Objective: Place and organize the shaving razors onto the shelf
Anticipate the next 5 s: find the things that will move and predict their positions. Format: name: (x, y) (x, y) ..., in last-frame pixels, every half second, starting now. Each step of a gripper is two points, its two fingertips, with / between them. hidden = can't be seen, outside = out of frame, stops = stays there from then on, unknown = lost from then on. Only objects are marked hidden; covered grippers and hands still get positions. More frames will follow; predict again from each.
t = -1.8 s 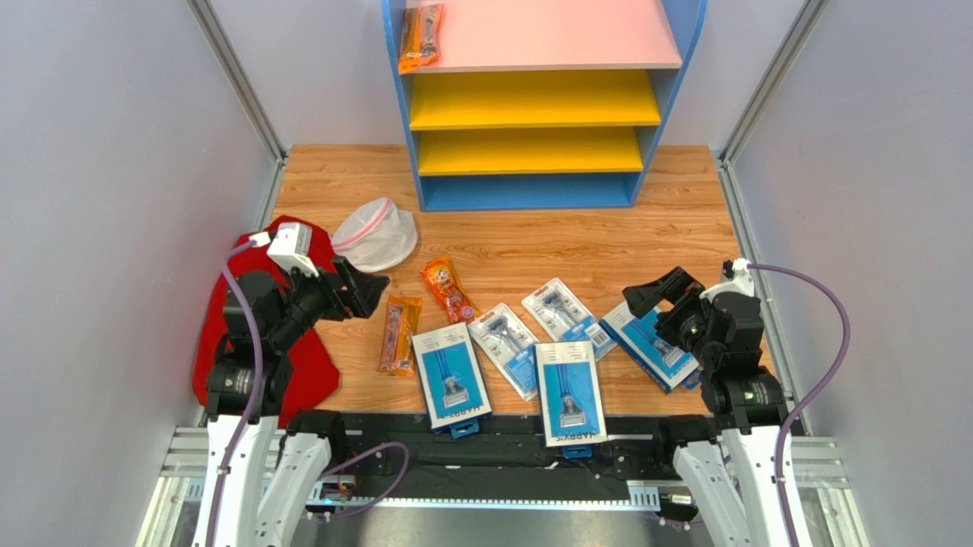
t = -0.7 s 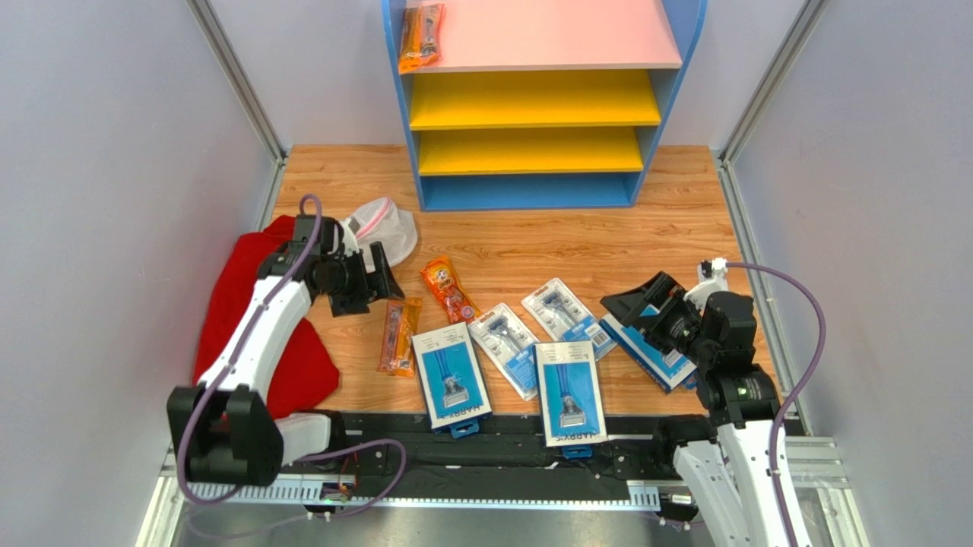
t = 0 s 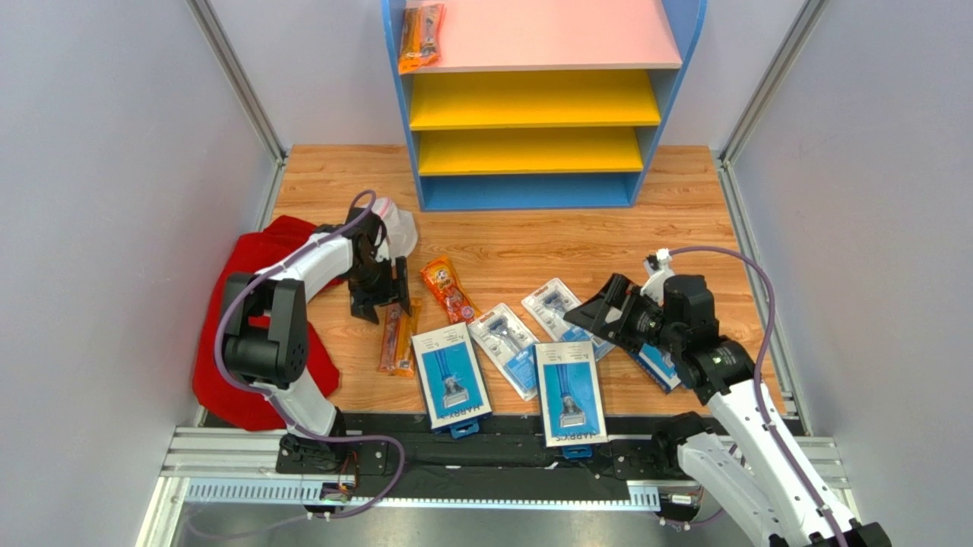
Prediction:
orange razor pack with clear window: (400, 336) (400, 336) (415, 312) (436, 294) (453, 286) (455, 281) (457, 283) (471, 281) (483, 280) (486, 269) (472, 220)
robot's left gripper: (379, 322)/(410, 314) (403, 315)/(408, 314) (400, 280)/(400, 280) (437, 275)/(437, 275) (444, 254)/(444, 254) (446, 256)/(446, 256) (450, 262)/(450, 262) (453, 266)/(453, 266) (426, 274)/(448, 255) (384, 281)/(420, 269) (374, 324)/(411, 315)
robot's right gripper: (566, 316)/(593, 330) (544, 324)/(573, 335) (510, 343)/(540, 343) (463, 347)/(492, 337) (459, 341)/(490, 332) (449, 337)/(476, 329) (453, 323)/(469, 319) (456, 322)/(458, 322) (470, 316)/(472, 316) (477, 322)/(478, 322) (466, 263)/(468, 263)

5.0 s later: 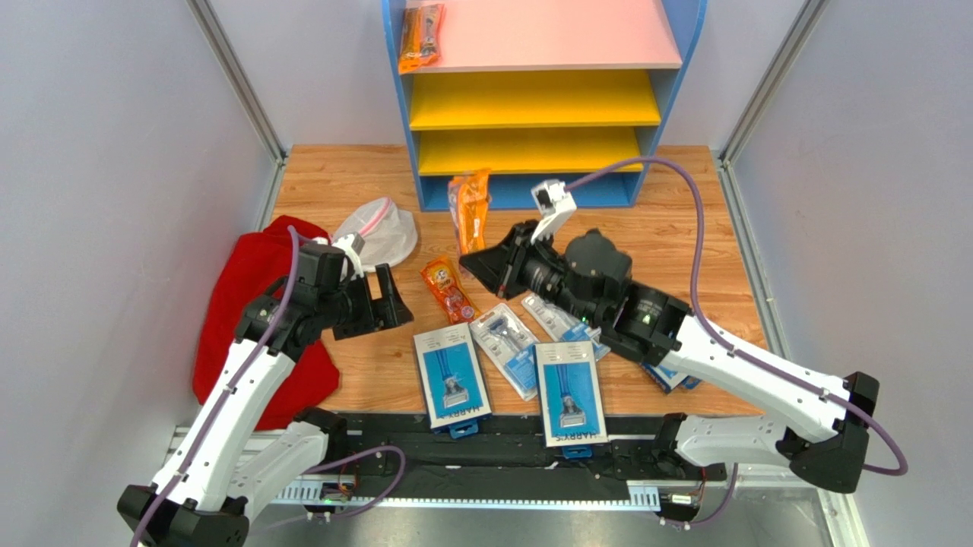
orange razor pack with clear window: (470, 214) (435, 139) (453, 66) (472, 59) (475, 55) (472, 54) (467, 54) (464, 55) (465, 56) (467, 55) (467, 48)
robot's left gripper: (374, 325)/(411, 317) (377, 340)/(412, 332) (376, 340)/(411, 333) (379, 337)/(413, 331) (381, 336)/(415, 330) (383, 301)/(418, 296) (391, 275)/(424, 270) (395, 252)/(429, 248) (420, 169)/(444, 167) (469, 107)/(469, 107) (471, 82)/(471, 82)
robot's right gripper: (464, 257)/(466, 257) (438, 170)/(439, 170) (450, 94)/(451, 94) (462, 73)/(463, 74) (474, 59)/(474, 60) (469, 61)/(469, 62) (462, 58)/(464, 66) (463, 52)/(467, 71) (465, 56)/(470, 76) (467, 54)/(472, 75) (473, 53)/(477, 73)

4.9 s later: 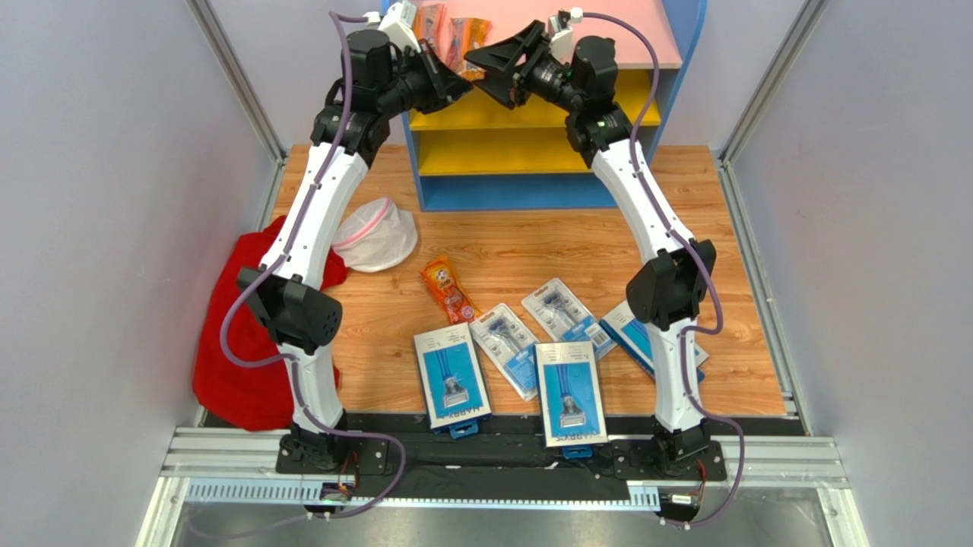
orange printed razor pack: (448, 292) (448, 292) (448, 292) (448, 292) (448, 292) (448, 292) (448, 292) (449, 291) (455, 288) (458, 275) (462, 257)
robot's left gripper: (471, 84)/(471, 84) (476, 72)/(476, 72) (475, 61)/(475, 61) (435, 50)/(435, 50) (395, 122)/(397, 122) (394, 223)/(422, 224) (414, 285)/(441, 278) (425, 297)/(451, 288) (448, 290)/(454, 287) (453, 275)/(453, 275) (456, 248)/(456, 248)
robot's right gripper: (473, 53)/(476, 73) (480, 62)/(484, 83) (484, 57)/(487, 78) (484, 45)/(486, 66) (471, 65)/(474, 84) (483, 220)/(497, 228) (532, 311)/(562, 313) (560, 324)/(593, 328) (556, 330)/(590, 335) (548, 331)/(580, 335) (512, 326)/(537, 330)

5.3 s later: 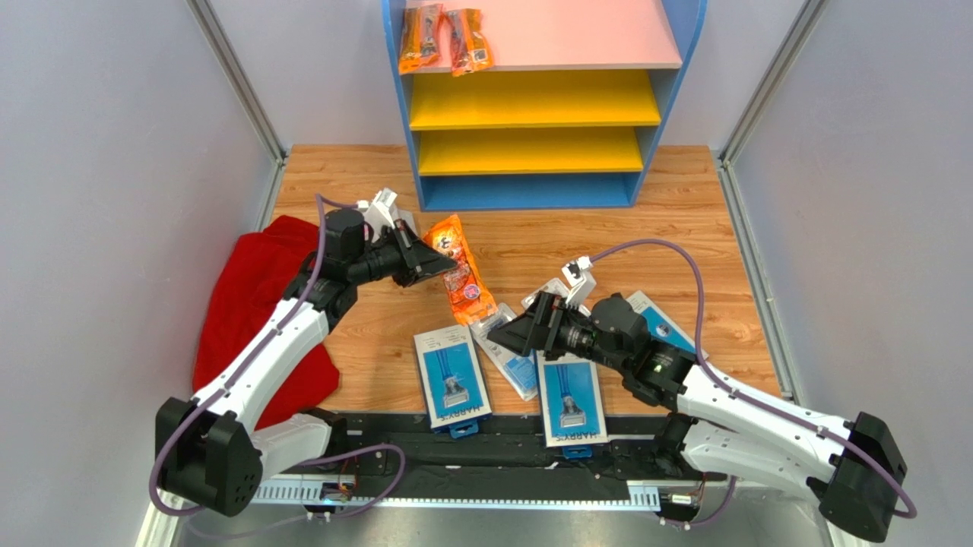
orange printed razor pack: (461, 270) (464, 280) (459, 286) (456, 286) (474, 284) (491, 204) (456, 143) (458, 92) (498, 41) (518, 30) (514, 37)
robot's left gripper: (454, 264)/(454, 264) (458, 272)/(458, 272) (458, 278)/(458, 278) (449, 287)/(459, 278) (414, 284)/(435, 277) (396, 314)/(421, 309) (396, 318)/(421, 314) (396, 325)/(420, 321) (398, 334)/(421, 330) stops
robot's right gripper: (489, 334)/(512, 336) (471, 321)/(487, 323) (467, 307)/(474, 308) (466, 310)/(467, 310) (484, 308)/(485, 308) (508, 232)/(510, 232) (469, 172)/(471, 172) (469, 109)/(471, 109) (516, 50)/(517, 51) (525, 38)/(526, 39) (522, 49)/(522, 51)

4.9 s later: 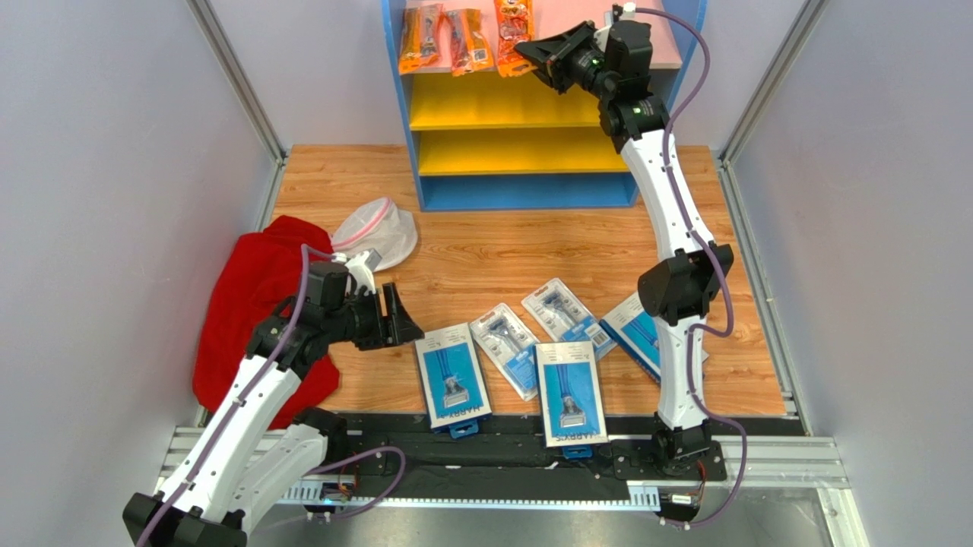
robot's left gripper: (401, 337)/(423, 334) (401, 338)/(423, 335) (402, 339)/(423, 335) (403, 339)/(424, 335) (404, 339)/(424, 335) (404, 338)/(424, 335) (403, 337)/(423, 334) (405, 338)/(424, 335) (408, 340)/(427, 338) (412, 341)/(430, 339) (420, 342)/(438, 338)
robot's right gripper: (522, 47)/(522, 49) (517, 46)/(521, 57) (513, 38)/(521, 64) (513, 60)/(526, 89) (523, 59)/(530, 76) (517, 69)/(520, 79) (511, 59)/(514, 68) (520, 98)/(532, 124) (552, 222)/(574, 239) (581, 319)/(609, 332) (580, 348)/(610, 364)

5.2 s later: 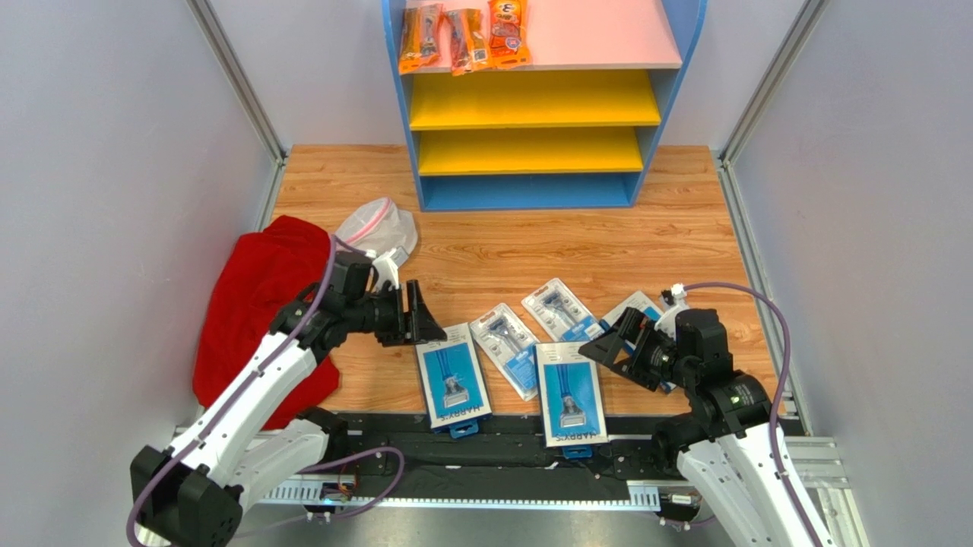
blue and white razor box: (570, 395) (570, 395) (570, 395) (569, 392) (562, 385) (557, 377) (547, 374) (529, 372) (520, 380) stops
robot's left gripper: (427, 339)/(446, 336) (481, 350)/(500, 350) (536, 364)/(556, 365) (537, 377)/(558, 378) (540, 369)/(560, 370) (527, 353)/(548, 356) (475, 336)/(496, 340) (493, 353)/(507, 358) (487, 367)/(502, 371) (499, 368)/(501, 370) (506, 352)/(509, 354)
robot's right gripper: (581, 351)/(610, 367) (584, 367)/(615, 386) (581, 385)/(610, 407) (569, 374)/(592, 395) (570, 370)/(581, 380) (564, 365)/(566, 367) (555, 348)/(557, 350) (532, 357)/(534, 357) (517, 364)/(519, 364) (513, 367)/(516, 365) (522, 366)/(529, 358)

